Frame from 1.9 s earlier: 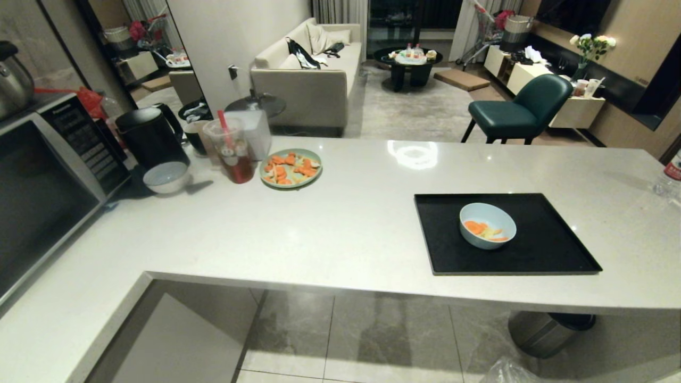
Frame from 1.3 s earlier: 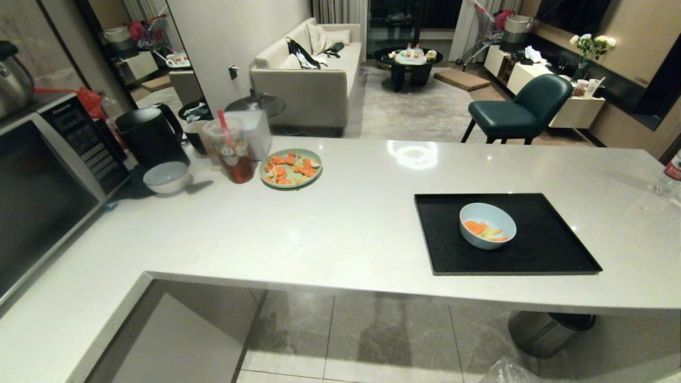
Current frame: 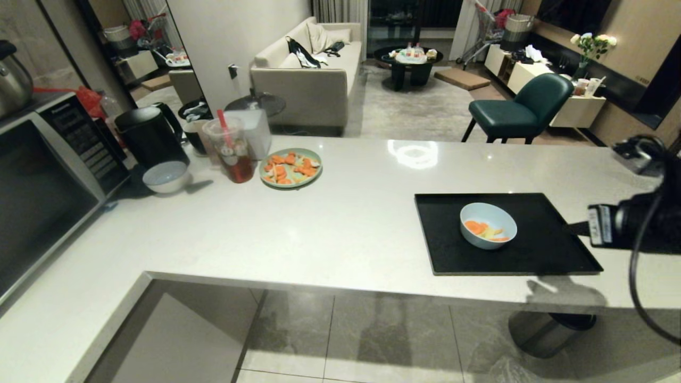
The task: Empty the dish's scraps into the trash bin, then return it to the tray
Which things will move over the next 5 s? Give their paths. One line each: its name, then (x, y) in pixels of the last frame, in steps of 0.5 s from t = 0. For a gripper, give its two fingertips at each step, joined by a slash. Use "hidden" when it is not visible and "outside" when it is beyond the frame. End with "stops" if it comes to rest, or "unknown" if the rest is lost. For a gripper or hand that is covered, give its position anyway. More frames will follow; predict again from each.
robot's right gripper: (561, 228)/(562, 228) (492, 217)/(518, 222) (490, 206)/(528, 215) (517, 202)/(562, 214) (513, 217)/(559, 230) (508, 223)/(552, 235) (500, 223)/(544, 237) (493, 224)/(535, 240) (500, 225)/(514, 231) (507, 229)/(509, 230) (513, 226)/(515, 227)

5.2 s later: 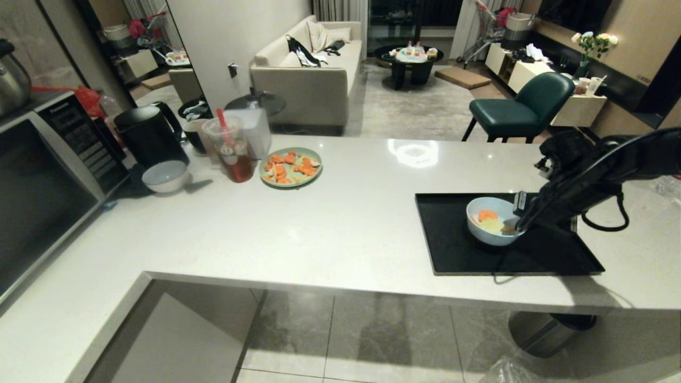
light blue bowl with food scraps: (495, 220) (516, 247) (555, 307) (581, 348) (588, 360) (588, 362) (591, 366) (594, 367) (598, 371) (604, 381) (601, 379)
robot's right gripper: (518, 228)/(520, 229) (537, 253)/(539, 254) (578, 309)/(581, 310) (610, 358)/(612, 359) (613, 362)/(615, 363) (614, 363)/(616, 363) (615, 371)/(618, 371) (617, 373)/(619, 373) (620, 374)/(623, 374) outside outside

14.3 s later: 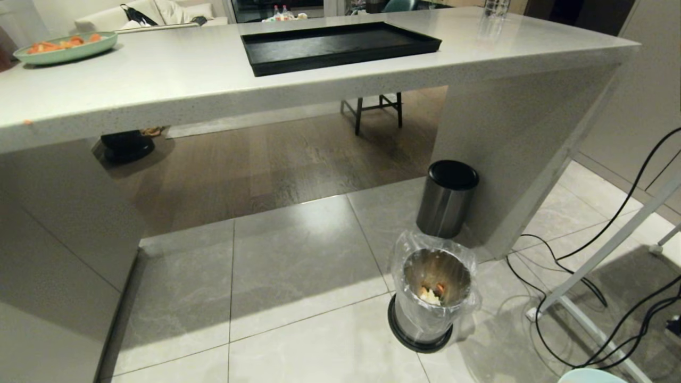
light blue bowl with food scraps: (594, 381) (593, 381) (593, 381) (593, 381) (592, 381) (588, 368) (571, 292) (556, 227) (543, 192) (532, 174) (522, 162)
robot's right gripper: outside outside outside outside outside outside (600, 297)/(602, 297) (583, 217)/(586, 217) (569, 179)/(571, 178) (557, 156)/(559, 154) (543, 135)/(545, 133)

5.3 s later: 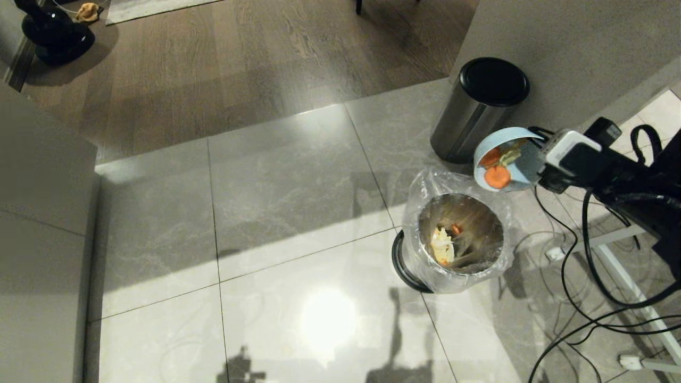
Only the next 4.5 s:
light blue bowl with food scraps: (512, 159) (507, 156) (502, 163) (513, 147) (532, 121) (547, 105) (573, 93) (605, 79) (607, 83) (610, 87)
robot's right gripper: (529, 133)/(531, 131) (516, 142)/(518, 140) (515, 147)/(517, 145) (528, 117)/(530, 114) (566, 80)/(569, 78) (574, 73)/(577, 71) (611, 58)/(614, 55) (647, 35)/(652, 31) (649, 55)/(653, 51) (659, 46)/(663, 42)

